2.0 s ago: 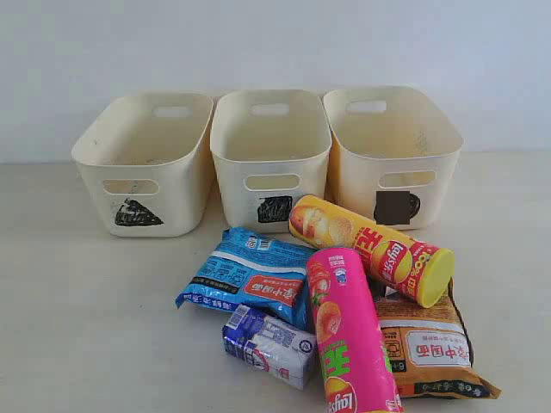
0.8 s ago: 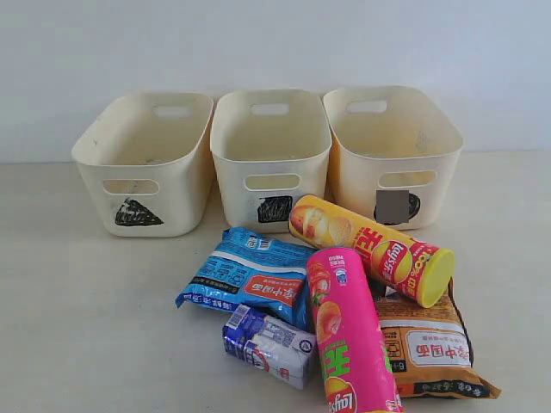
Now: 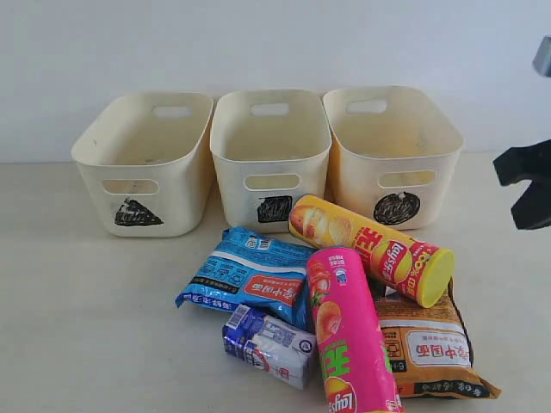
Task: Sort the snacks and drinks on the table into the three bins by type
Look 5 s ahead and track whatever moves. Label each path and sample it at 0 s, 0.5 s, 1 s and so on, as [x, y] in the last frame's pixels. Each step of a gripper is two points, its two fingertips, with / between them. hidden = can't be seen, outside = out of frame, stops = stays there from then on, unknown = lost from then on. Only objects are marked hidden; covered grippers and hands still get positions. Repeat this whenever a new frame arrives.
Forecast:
orange noodle packet: [424, 337] [424, 337] [424, 337] [417, 340] [411, 342] [459, 327] [508, 312] [526, 266] [511, 117] [427, 77] [413, 139]
pink chip can: [350, 340] [350, 340] [350, 340] [343, 342] [336, 344] [344, 351] [352, 357] stops
yellow chip can: [371, 249] [371, 249] [371, 249] [371, 249] [370, 249] [373, 255] [377, 262] [381, 267] stops
robot's right gripper: [510, 220]/[513, 220] [475, 251]/[516, 276] [444, 311]/[474, 338] [429, 335]/[456, 359] [397, 352]/[415, 361] [438, 309]/[461, 312] [529, 297]/outside [540, 260]/outside [534, 91]/outside [429, 59]/[446, 60] [389, 65]/[440, 65]

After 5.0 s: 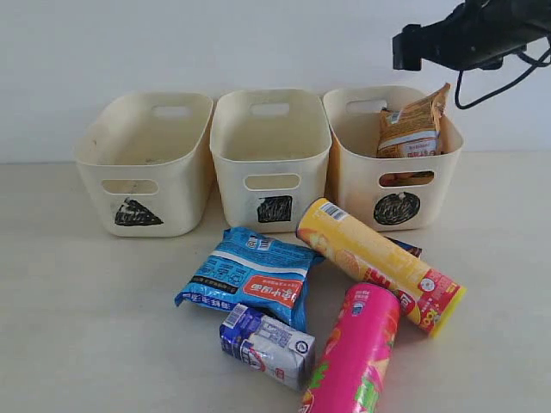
robot's left gripper: outside outside outside outside outside outside outside outside outside outside [54, 116]/[56, 117]
robot's right gripper: [389, 65]/[440, 65] [474, 64]/[475, 64] outside outside outside outside outside outside stops

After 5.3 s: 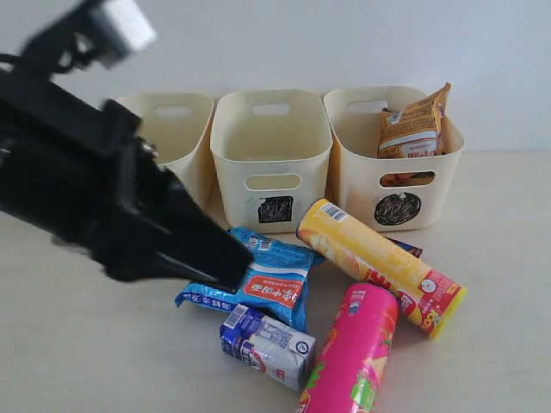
pink chip can: [349, 360] [349, 360] [349, 360] [349, 360] [332, 351] [287, 240] [131, 78] [67, 21] [124, 72] [174, 129] [174, 129]
robot's left gripper: [221, 247]/[241, 269] [345, 284]/[422, 324] [363, 317]/[443, 365] [331, 341]/[404, 391] [334, 350]/[392, 388] [331, 247]/[403, 280] outside outside [119, 21]/[166, 28] [127, 72]/[186, 74] outside

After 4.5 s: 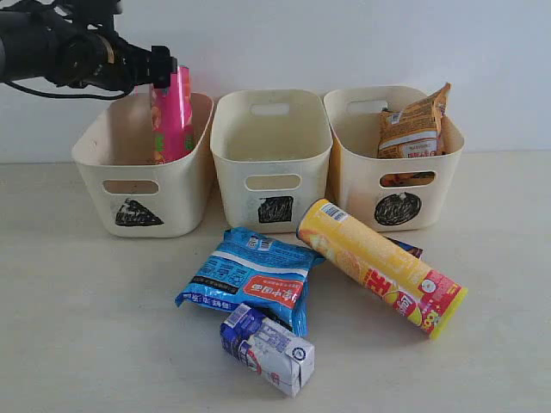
yellow chip can: [381, 267] [381, 267] [381, 267] [381, 267] [381, 267] [381, 267] [385, 270] [433, 250] [370, 56] [182, 35] [73, 32]
robot's left gripper: [127, 72]/[186, 74] outside [247, 102]/[248, 105] [315, 210]/[313, 216] [393, 209]/[364, 293] [403, 221]/[373, 299] [399, 245]/[379, 294] [442, 214]/[415, 276] [339, 24]/[379, 86] outside/[175, 3] [60, 24]/[114, 19]

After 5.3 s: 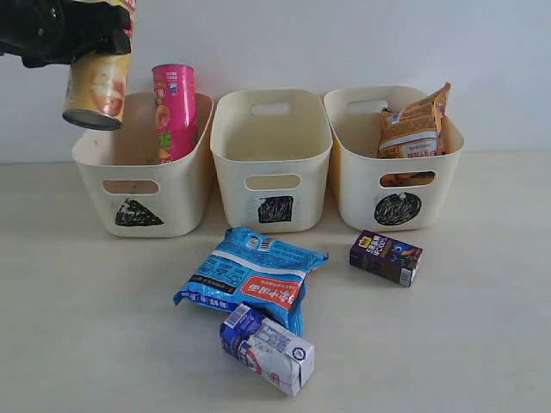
yellow chip can: [103, 53] [127, 88] [138, 146] [145, 169] stops
blue and white milk carton: [268, 349] [268, 349] [268, 349] [268, 349] [268, 349] [268, 349] [268, 349] [268, 349] [268, 349] [260, 344] [250, 337]
robot's left gripper: [95, 55]/[142, 48] [123, 101]/[165, 91] [114, 102]/[176, 88] [112, 48]/[115, 48] outside [25, 102]/[41, 110] [137, 210]/[174, 238] [222, 296]/[291, 352] [246, 321]/[311, 388] [248, 318]/[314, 375] [239, 322]/[290, 371]

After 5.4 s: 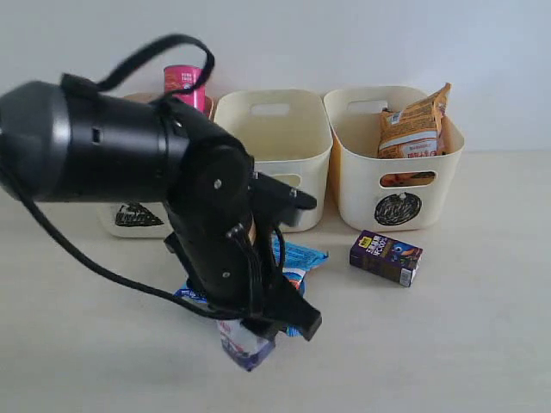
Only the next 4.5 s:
blue and white milk carton: [243, 331] [271, 194] [279, 73] [278, 86] [265, 151] [258, 179] stops
robot's left gripper: [245, 309]/[281, 336] [261, 202]/[301, 220] [274, 22]/[313, 23] [271, 77]/[303, 79] [265, 96]/[316, 101] [210, 85]/[213, 85] outside outside stops

